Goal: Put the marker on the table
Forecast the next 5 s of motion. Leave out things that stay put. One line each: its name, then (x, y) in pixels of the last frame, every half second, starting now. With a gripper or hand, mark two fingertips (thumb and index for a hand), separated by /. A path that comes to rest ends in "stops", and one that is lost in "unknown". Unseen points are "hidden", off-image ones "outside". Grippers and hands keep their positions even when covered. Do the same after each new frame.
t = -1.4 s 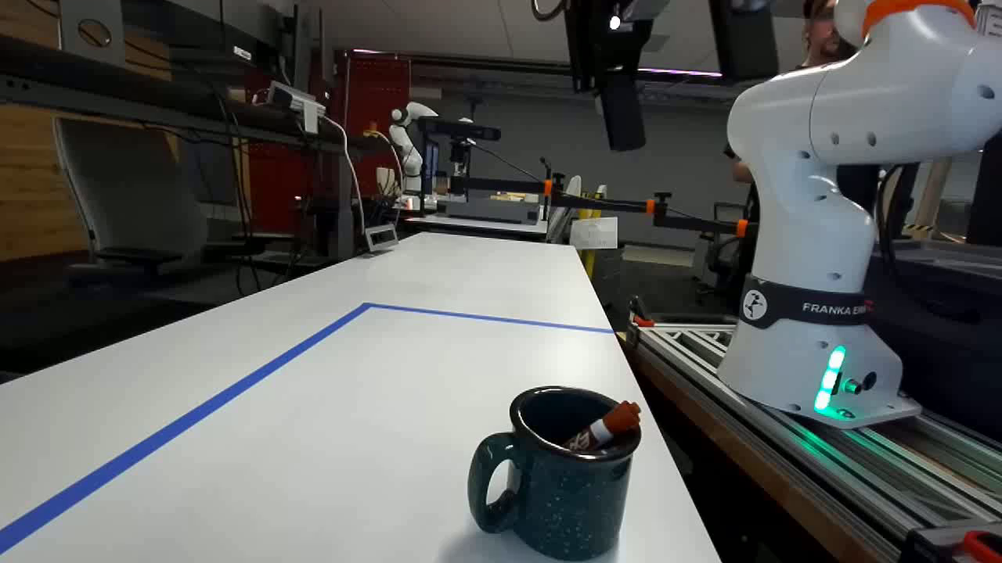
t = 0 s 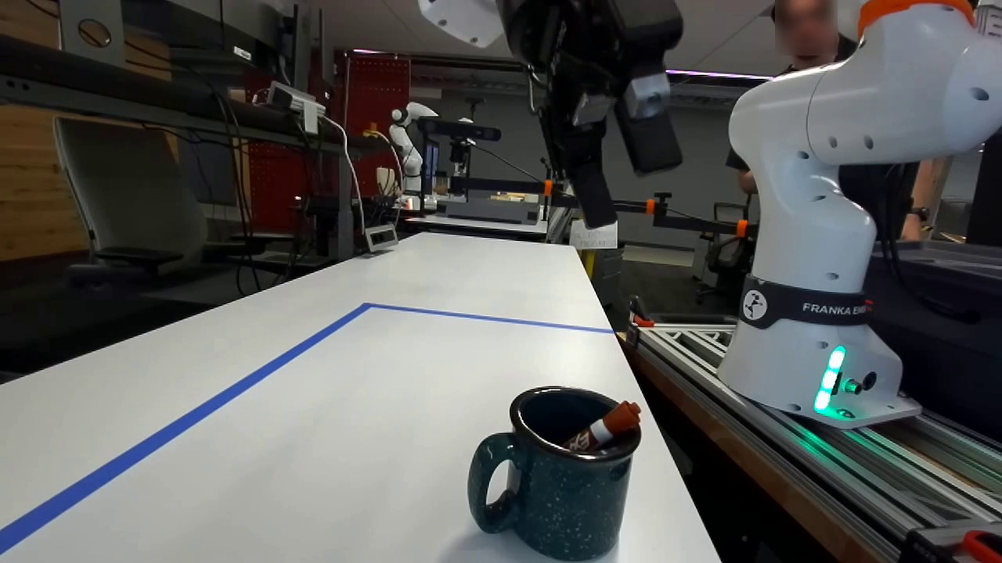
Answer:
gripper: (601, 225)/(657, 178) (643, 293)/(685, 269) (642, 332)/(664, 333) (606, 354)/(618, 369) (592, 371)/(598, 395) (586, 385)/(590, 405) (580, 391)/(582, 408) (584, 411)/(587, 428) (585, 427)/(588, 448) (580, 440)/(583, 462) (580, 455)/(581, 466)

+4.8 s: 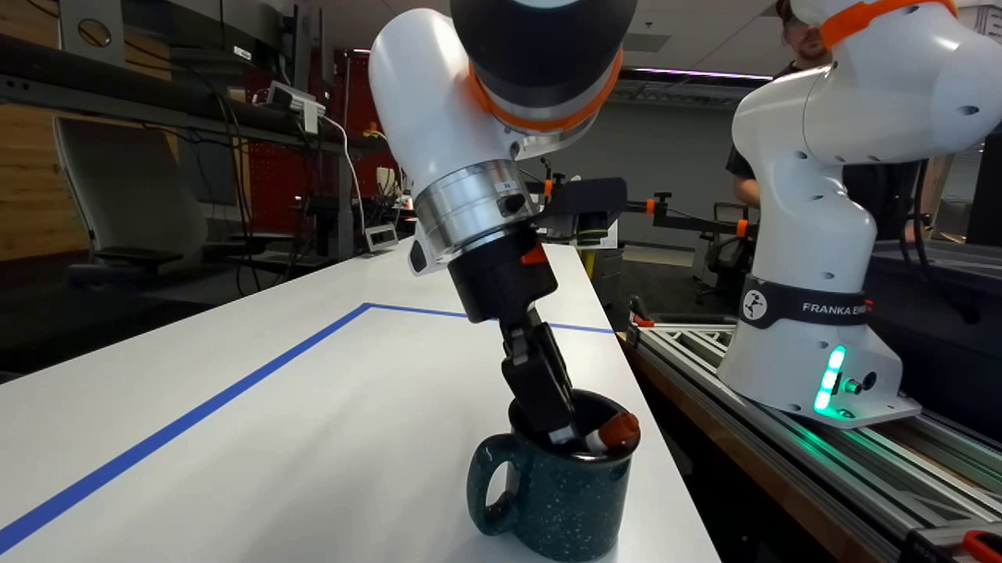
brown-capped marker: (571, 457) (582, 426) (590, 372) (587, 297) (566, 312) (544, 333) (522, 353) (506, 380) (495, 400) stops
human hand: outside outside outside (744, 155)/(751, 164) (745, 165)/(753, 174) (746, 175)/(754, 185) (747, 182)/(756, 192) (748, 180)/(757, 188) (746, 168)/(755, 177) (740, 144)/(748, 154) (734, 135)/(742, 144)
gripper: (579, 451)/(581, 467) (579, 450)/(580, 461) (592, 371)/(594, 376) (586, 293)/(584, 297) (583, 294)/(579, 300) (550, 322)/(543, 329) (523, 353)/(514, 359) (511, 365)/(501, 372) (518, 359)/(483, 380) (535, 337)/(492, 364) (560, 263)/(539, 288)

